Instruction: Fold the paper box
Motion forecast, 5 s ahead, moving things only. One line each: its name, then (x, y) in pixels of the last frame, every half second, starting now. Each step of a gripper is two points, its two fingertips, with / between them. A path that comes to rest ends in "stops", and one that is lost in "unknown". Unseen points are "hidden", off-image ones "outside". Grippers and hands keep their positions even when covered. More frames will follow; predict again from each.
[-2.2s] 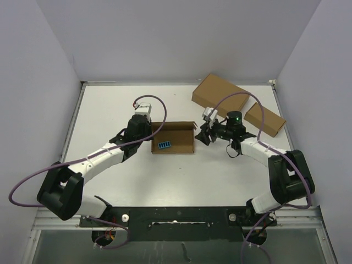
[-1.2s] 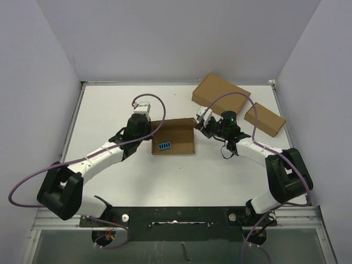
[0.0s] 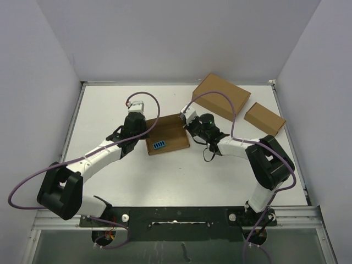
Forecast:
brown cardboard box with folding lid: (167, 135) (168, 136) (168, 137) (168, 138) (168, 139) (171, 141) stops
robot's left gripper: (145, 129)/(146, 129) (146, 130)/(147, 130) (146, 130)/(147, 130) (146, 131)/(148, 131) (146, 131)/(147, 131) (151, 132)/(152, 132) stops
robot's right gripper: (185, 124)/(186, 123) (186, 127)/(187, 126) (187, 129)/(188, 128) (187, 130)/(188, 130) (186, 132)/(187, 131) (186, 141)/(187, 140) (185, 144)/(186, 143) (185, 162)/(186, 152) (196, 177)/(192, 166) (206, 157)/(206, 147) (196, 132)/(198, 117)

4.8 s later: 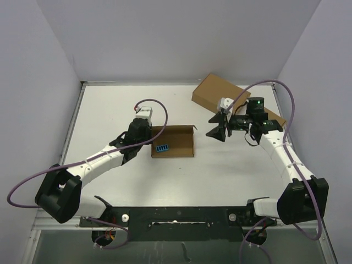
robot's left gripper: (149, 133)/(151, 133) (150, 134)/(151, 134) (150, 134)/(152, 134) (150, 134)/(152, 134) (146, 138)/(154, 139) (145, 138)/(155, 138) (151, 140)/(157, 139) (152, 143)/(156, 143) stops
robot's right gripper: (206, 134)/(208, 122) (186, 138)/(186, 123) (186, 134)/(186, 126) (186, 130)/(186, 128) (188, 137)/(188, 135) (189, 144)/(189, 143) (189, 148)/(189, 147) (189, 152)/(189, 150) (190, 158)/(189, 149) (194, 148)/(194, 147) (195, 149)/(195, 148)

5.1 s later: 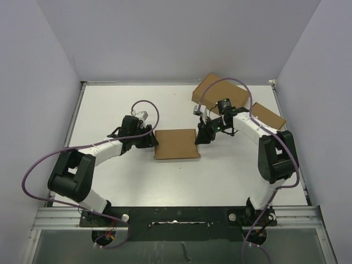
brown cardboard box with folding lid: (176, 144) (176, 144) (176, 144) (177, 146) (181, 154) (183, 154) (184, 153) stops
robot's left gripper: (151, 144)/(158, 143) (139, 142)/(154, 141) (141, 145)/(154, 141) (144, 150)/(155, 144) (149, 151)/(159, 144) (149, 157)/(161, 151) (153, 167)/(166, 160) (160, 164)/(172, 155) (164, 159)/(173, 150) (168, 157)/(173, 152) (169, 155)/(173, 152)
robot's right gripper: (195, 143)/(196, 140) (197, 144)/(200, 141) (196, 144)/(199, 144) (197, 144)/(198, 144) (200, 142)/(200, 142) (200, 142)/(201, 142) (202, 141)/(202, 142) (203, 141)/(203, 142) (203, 141)/(204, 142) (203, 142)/(204, 142) (207, 140)/(209, 140)

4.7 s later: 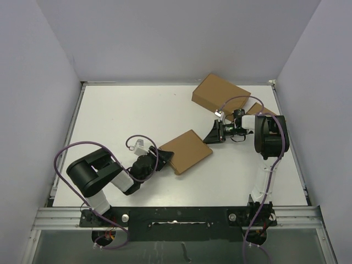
brown cardboard box with folding lid: (186, 152) (182, 150) (177, 147) (173, 146) (173, 145) (173, 144) (173, 140) (183, 121) (181, 132) (178, 145) (178, 149)
robot's left gripper: (169, 156)/(173, 152) (168, 153)/(172, 149) (159, 148)/(161, 142) (156, 148)/(158, 142) (157, 147)/(158, 142) (157, 146)/(158, 140) (155, 148)/(158, 133) (147, 138)/(155, 130) (143, 143)/(156, 141) (144, 149)/(157, 145) (145, 153)/(158, 149)
robot's right gripper: (204, 142)/(205, 142) (211, 132)/(214, 131) (198, 151)/(199, 131) (187, 163)/(182, 142) (181, 158)/(178, 141) (179, 150)/(178, 142) (180, 143)/(180, 136) (187, 126)/(190, 119) (185, 132)/(187, 131) (181, 143)/(182, 145) (185, 145)/(191, 147)

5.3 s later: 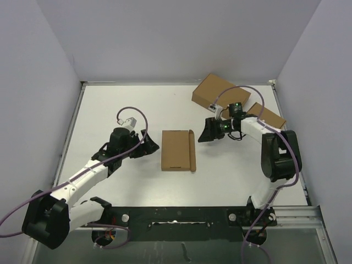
brown cardboard box with folding lid: (178, 151) (178, 151) (178, 151) (178, 151) (178, 151) (179, 150) (180, 150) (182, 150) (183, 149) stops
robot's left gripper: (145, 150)/(158, 147) (149, 152)/(161, 150) (151, 151)/(163, 149) (149, 154)/(163, 153) (152, 153)/(165, 150) (155, 154)/(167, 149) (159, 154)/(170, 149) (160, 154)/(172, 148) (163, 153)/(174, 148) (164, 153)/(175, 147) (169, 152)/(178, 147)
robot's right gripper: (198, 141)/(205, 139) (194, 148)/(195, 147) (190, 148)/(191, 147) (188, 151)/(190, 149) (188, 153)/(190, 152) (191, 151)/(193, 152) (189, 150)/(191, 151) (192, 150)/(193, 150) (194, 149)/(195, 150) stops

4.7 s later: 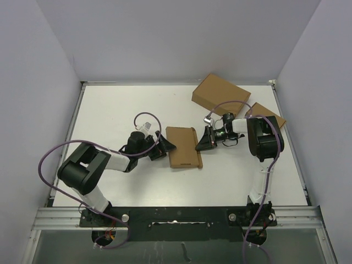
brown cardboard box with folding lid: (184, 147) (185, 147) (185, 147) (183, 146) (180, 145) (180, 145) (179, 145) (178, 145) (174, 145) (170, 144) (170, 143)
robot's left gripper: (166, 153)/(176, 147) (173, 152)/(180, 148) (175, 149)/(179, 147) (173, 148)/(176, 147) (171, 146)/(174, 146) (171, 145)/(174, 145) (171, 146)/(174, 145) (171, 146)/(174, 145) (167, 144)/(170, 143) (161, 145)/(164, 143) (160, 144)/(162, 141)
robot's right gripper: (196, 149)/(196, 150) (196, 149)/(196, 150) (197, 149)/(197, 149) (200, 143)/(204, 143) (198, 145)/(202, 146) (193, 145)/(197, 145) (190, 147)/(193, 146) (190, 146)/(191, 146) (194, 144)/(198, 143) (200, 154)/(201, 137) (192, 173)/(187, 160)

